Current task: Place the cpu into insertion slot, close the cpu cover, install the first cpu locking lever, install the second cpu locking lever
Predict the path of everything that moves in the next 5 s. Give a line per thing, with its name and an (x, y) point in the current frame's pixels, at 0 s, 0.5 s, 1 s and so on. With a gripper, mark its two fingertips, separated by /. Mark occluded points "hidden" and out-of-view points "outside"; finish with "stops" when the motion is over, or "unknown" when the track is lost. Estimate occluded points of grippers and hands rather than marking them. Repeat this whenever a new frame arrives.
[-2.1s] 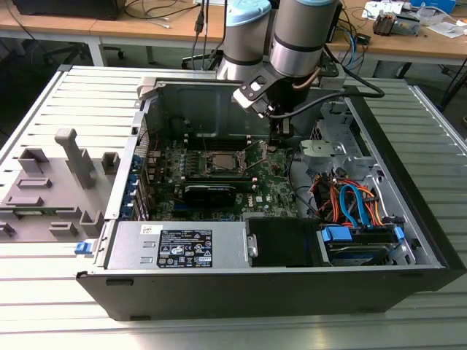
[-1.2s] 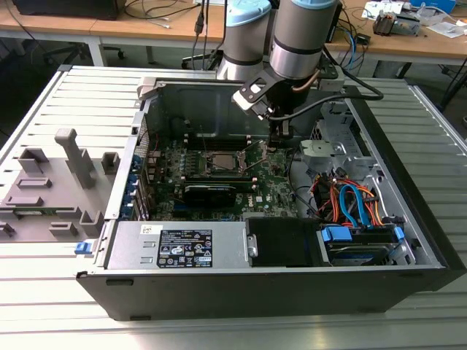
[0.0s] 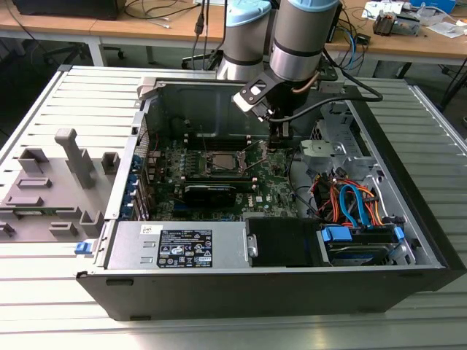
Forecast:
gripper: (272, 148)/(272, 148) (276, 148)/(276, 148) (276, 149)/(276, 149) (276, 150)/(275, 150) (275, 151)/(275, 151) (273, 152)/(273, 152) (267, 152)/(267, 152) (263, 152)/(263, 152) stops

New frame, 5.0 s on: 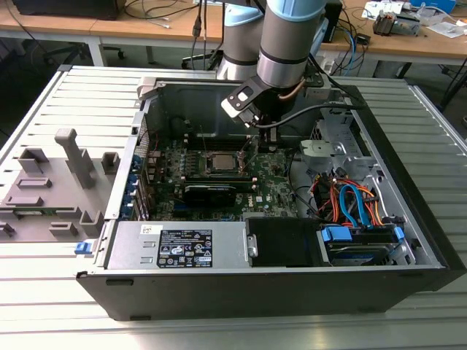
metal CPU socket cover: (249, 152) (248, 152) (247, 152) (246, 151) (245, 151) (243, 150) (241, 150) (239, 150) (230, 157) (224, 160) (224, 160)
gripper: (262, 152)/(262, 152) (262, 152)/(262, 152) (261, 152)/(261, 151) (260, 152)/(260, 151) (256, 152)/(256, 151) (253, 152)/(253, 151) (251, 153)/(251, 153) (248, 153)/(248, 153) (248, 153)/(248, 153) (247, 153)/(247, 153) (244, 153)/(244, 153)

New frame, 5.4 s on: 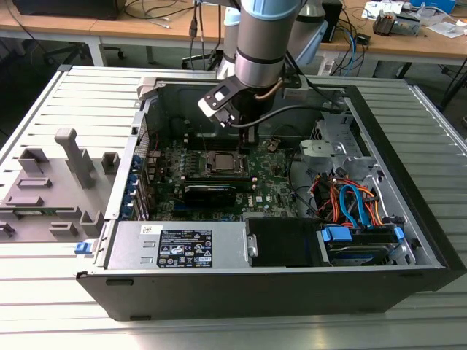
gripper: (243, 153)/(243, 153) (242, 153)/(242, 153) (241, 153)/(241, 153) (239, 153)/(239, 153) (237, 153)/(237, 153) (235, 153)/(235, 153) (234, 153)/(234, 153) (232, 153)/(232, 153) (230, 153)/(230, 153) stops

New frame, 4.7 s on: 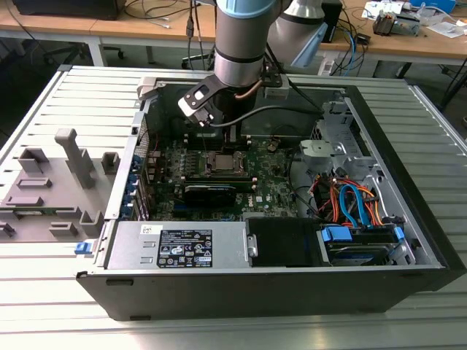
gripper: (228, 153)/(228, 153) (227, 153)/(227, 153) (226, 153)/(226, 153) (225, 153)/(225, 153) (223, 153)/(223, 153) (220, 153)/(220, 153) (219, 156)/(219, 156) (219, 160)/(219, 160) (219, 163)/(219, 162) stops

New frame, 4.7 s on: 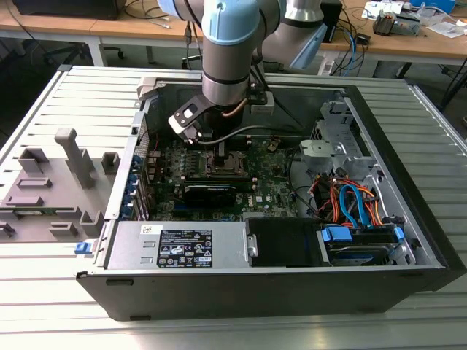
gripper: (218, 164)/(218, 164) (218, 166)/(218, 165) (219, 165)/(219, 165) (219, 161)/(219, 160) (225, 160)/(225, 160) (227, 154)/(227, 154) (228, 148)/(228, 147) stops

